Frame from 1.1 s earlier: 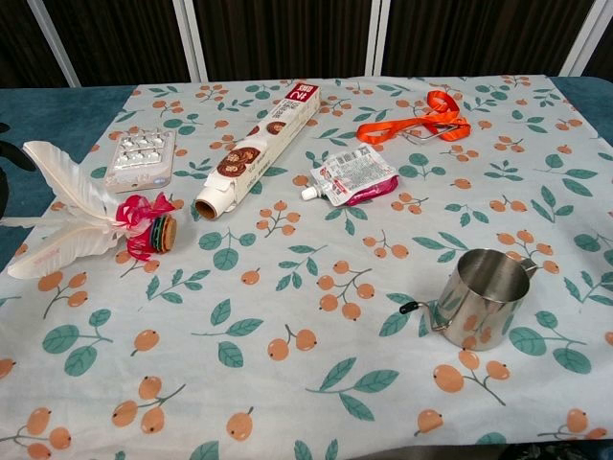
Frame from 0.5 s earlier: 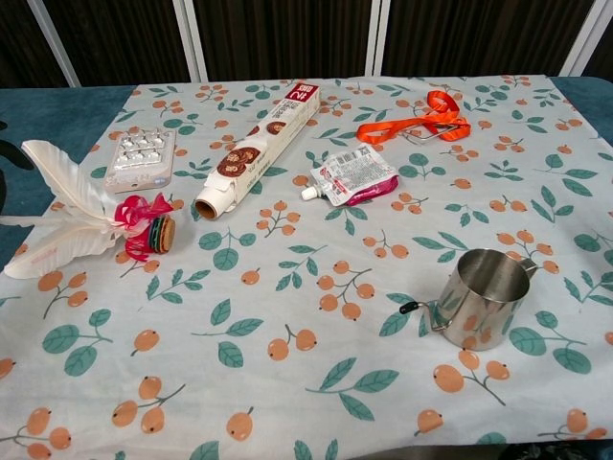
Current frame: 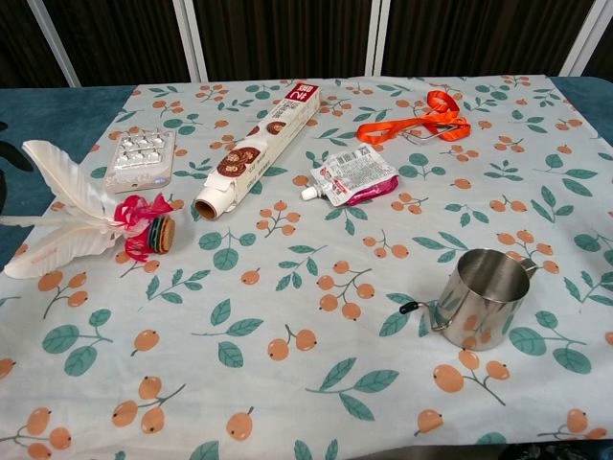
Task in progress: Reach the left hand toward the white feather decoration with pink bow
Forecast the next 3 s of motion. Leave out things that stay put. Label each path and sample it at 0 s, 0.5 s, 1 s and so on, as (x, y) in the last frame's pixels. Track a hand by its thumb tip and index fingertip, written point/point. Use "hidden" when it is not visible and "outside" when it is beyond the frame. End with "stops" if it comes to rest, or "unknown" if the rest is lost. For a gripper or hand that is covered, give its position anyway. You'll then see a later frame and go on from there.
white feather shuttlecock with pink bow: (90, 218) (102, 209) (126, 187) (156, 186) (158, 195) stops
left robot hand: (0, 222)/(0, 211) (17, 203)/(19, 193) (73, 157)/(77, 149) (123, 155)/(153, 116) (135, 169)/(201, 83) outside outside

